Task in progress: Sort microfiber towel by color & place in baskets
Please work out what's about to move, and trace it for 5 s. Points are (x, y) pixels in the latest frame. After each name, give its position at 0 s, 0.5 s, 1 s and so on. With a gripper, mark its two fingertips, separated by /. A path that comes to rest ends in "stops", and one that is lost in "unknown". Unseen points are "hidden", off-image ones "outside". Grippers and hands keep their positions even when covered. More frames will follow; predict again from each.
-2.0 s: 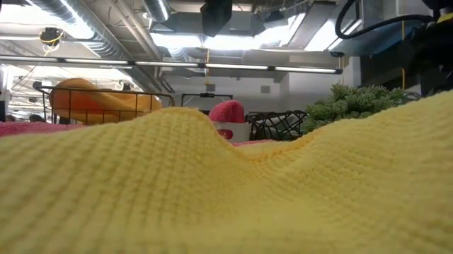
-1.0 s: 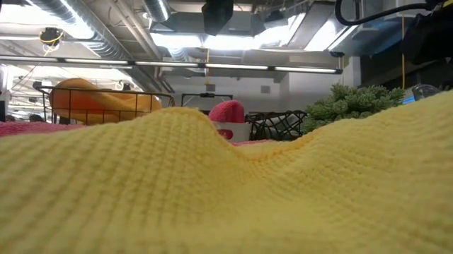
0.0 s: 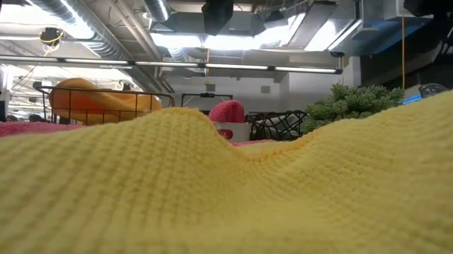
robot's left gripper: outside outside outside outside outside outside outside (176, 57)/(172, 38) (144, 72)/(132, 54) (142, 108)/(130, 89) (138, 182)/(124, 185)

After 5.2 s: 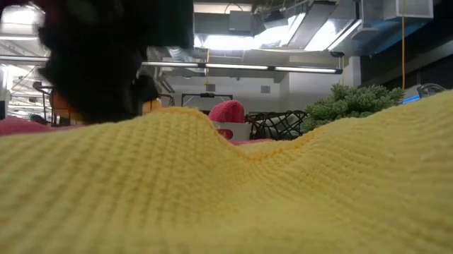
pink towel: (113, 145) (181, 66) (223, 26) (208, 46) (200, 58) (207, 96) (201, 119) (200, 125) stops
robot's left gripper: (138, 164)/(134, 164) (201, 5)/(201, 4) outside (212, 10)/(212, 10) (204, 27)/(204, 27) (217, 72)/(217, 72) (218, 112)/(218, 112) (207, 122)/(210, 122) (206, 114)/(212, 112) (210, 82)/(217, 75) (215, 70)/(221, 61)
robot's right gripper: outside outside outside outside outside outside outside outside outside outside/(342, 3) (335, 108)/(318, 111)

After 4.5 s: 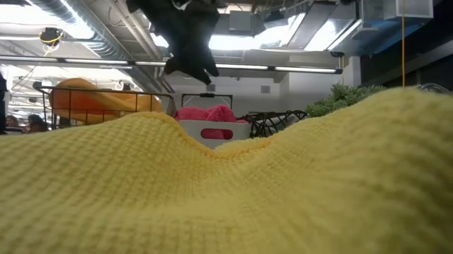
gray towel with teal trim: hidden hidden hidden hidden hidden (303, 51) (290, 53) (293, 64) (290, 95) (284, 129) (283, 133)
robot's left gripper: (210, 82)/(217, 75) (215, 70)/(221, 61) (217, 64)/(222, 54) (209, 46)/(210, 36) (175, 19)/(171, 6) (151, 6)/outside outside outside outside outside (140, 18)/outside
robot's right gripper: outside/(342, 3) (335, 108)/(318, 111) (331, 181)/(317, 177) (323, 183)/(321, 183) (292, 91)/(290, 92) (284, 1)/(283, 2) outside (296, 37)/(296, 37) (292, 67)/(293, 67) (293, 81)/(295, 82) (291, 57)/(292, 63)

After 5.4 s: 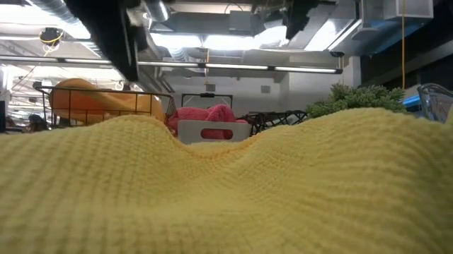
teal blue towel: hidden hidden hidden (205, 146) (241, 126) (272, 112) (280, 106) (282, 102) (287, 80) (299, 60) (296, 48)
robot's left gripper: (133, 81)/(125, 68) (108, 162)/(96, 163) (122, 177)/(116, 180) (214, 148)/(214, 148) (267, 107)/(267, 107) (294, 68)/(294, 67) (298, 60)/(299, 59) (300, 53)/(302, 52) (275, 21)/(285, 9) (252, 6)/outside outside
robot's right gripper: (290, 28)/(287, 39) outside outside/(332, 0) (308, 33)/(295, 46) (287, 45)/(274, 60) (287, 53)/(274, 67) (307, 73)/(293, 84) (298, 75)/(297, 75) (291, 31)/(290, 32) outside (297, 13)/(297, 14)

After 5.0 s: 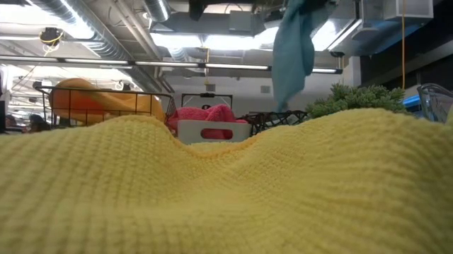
teal blue towel: (296, 48) (294, 86) (295, 101) (293, 108) (290, 114) (285, 126) (285, 126) (285, 126) (285, 126) hidden hidden
yellow towel: (231, 187) (231, 187) (231, 187) (231, 187) (231, 187) (231, 187) (231, 187) (231, 187) (230, 190) (244, 186) (303, 136)
robot's left gripper: outside outside outside outside outside (228, 57)/(232, 32) (233, 98)/(237, 75) (239, 140)/(247, 122) (233, 206)/(240, 204) (258, 161)/(258, 161) (288, 77)/(288, 77)
robot's right gripper: (297, 13)/(297, 14) (291, 69)/(291, 69) (292, 96)/(292, 96) (294, 98)/(294, 99) (299, 87)/(300, 88) (299, 45)/(297, 55) (312, 13)/(303, 31) outside outside outside (401, 5)/(348, 35)

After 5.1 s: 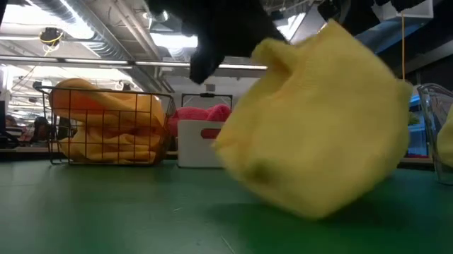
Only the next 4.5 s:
yellow towel: (317, 123) (343, 76) (332, 66) (338, 52) (337, 43) (374, 27) (430, 16) hidden hidden hidden
robot's left gripper: (291, 60)/(291, 59) (311, 5)/(311, 5) outside outside outside outside outside outside outside outside
robot's right gripper: (391, 6)/(340, 35) outside/(298, 0) outside outside outside/(317, 8) outside outside outside outside outside

